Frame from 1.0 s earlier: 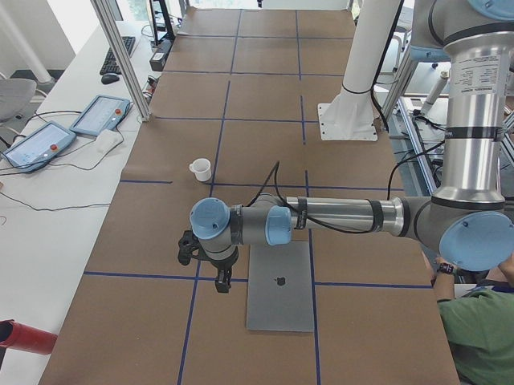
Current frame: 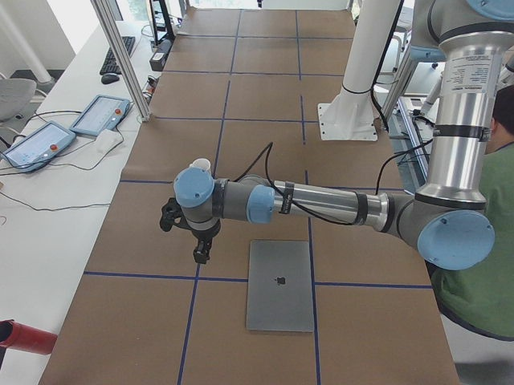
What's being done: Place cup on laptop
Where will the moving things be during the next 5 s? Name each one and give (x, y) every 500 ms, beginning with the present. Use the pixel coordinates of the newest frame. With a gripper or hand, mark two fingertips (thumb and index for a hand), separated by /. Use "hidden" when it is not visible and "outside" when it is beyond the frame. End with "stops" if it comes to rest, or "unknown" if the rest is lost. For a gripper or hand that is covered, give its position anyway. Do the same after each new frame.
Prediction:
white cup with handle: (201, 169) (201, 169) (201, 169) (201, 169) (201, 169) (201, 169) (201, 169) (200, 167) (209, 176) (234, 200) (258, 225)
black robot gripper: (201, 264)/(203, 257) (191, 219)/(192, 214) (182, 175)/(180, 171) (173, 165)/(170, 161) (179, 168)/(175, 165) (185, 172)/(182, 169) (190, 175)/(188, 172) (189, 172)/(187, 169) (197, 179)/(197, 178) (220, 205)/(220, 203) (243, 231)/(244, 229)

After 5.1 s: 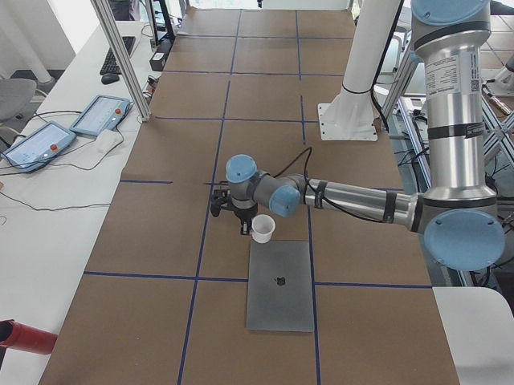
white cup with handle: (262, 229) (268, 244) (275, 260) (280, 273) stops
black robot gripper: (247, 235)/(247, 233) (253, 254)/(254, 251) (259, 273)/(260, 269) (261, 288)/(262, 284) (243, 288)/(244, 284) (227, 295)/(228, 290) (210, 303)/(213, 297) (210, 297)/(212, 292) (213, 292)/(214, 286) stops
human hand: outside outside outside (102, 65)/(110, 68) (112, 71)/(120, 75) (111, 73)/(120, 76) (111, 74)/(119, 77) (110, 74)/(118, 77) (110, 69)/(118, 73) (111, 58)/(119, 60) (112, 47)/(120, 47)

